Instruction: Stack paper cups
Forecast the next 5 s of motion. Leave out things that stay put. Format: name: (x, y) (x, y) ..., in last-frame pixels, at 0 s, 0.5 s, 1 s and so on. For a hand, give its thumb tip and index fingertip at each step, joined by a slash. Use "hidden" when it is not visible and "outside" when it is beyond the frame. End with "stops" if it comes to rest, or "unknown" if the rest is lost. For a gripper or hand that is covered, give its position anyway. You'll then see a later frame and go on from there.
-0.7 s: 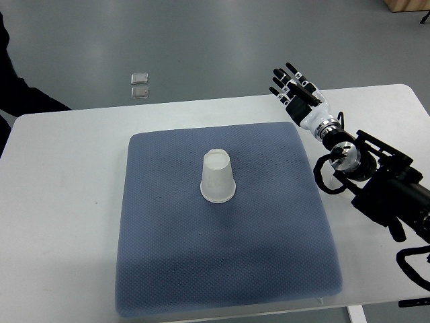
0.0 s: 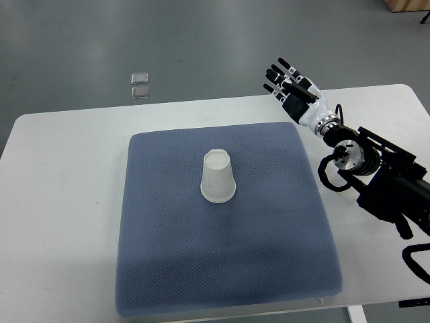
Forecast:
five-fingered robot hand: (268, 72)/(280, 59) (313, 102)/(299, 83) (352, 128)/(317, 103) (364, 137)/(330, 110) (377, 146)/(343, 117) (379, 158)/(349, 126) (370, 171)/(346, 139) (368, 179)/(346, 147) (368, 182)/(346, 152) (365, 181)/(346, 156) (365, 173)/(347, 152)

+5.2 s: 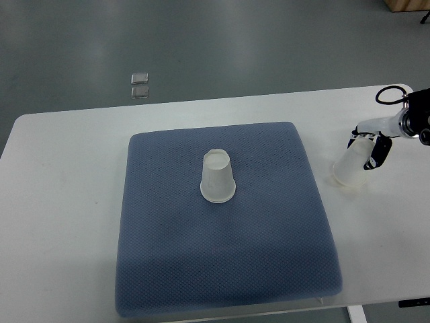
white paper cup: (353, 163) (374, 78) (347, 63) (235, 97) (215, 126) (214, 135) (214, 143) (215, 147) (216, 155) (217, 166) (218, 174)
five-fingered robot hand: (365, 168)/(348, 147) (392, 83)/(364, 61) (365, 68)/(336, 46) (249, 101)/(220, 76) (226, 130)/(198, 105) (226, 139)/(199, 115) (225, 147)/(199, 124) (226, 152)/(200, 128) (220, 141)/(198, 115) (210, 120)/(194, 89) (201, 84)/(198, 51)

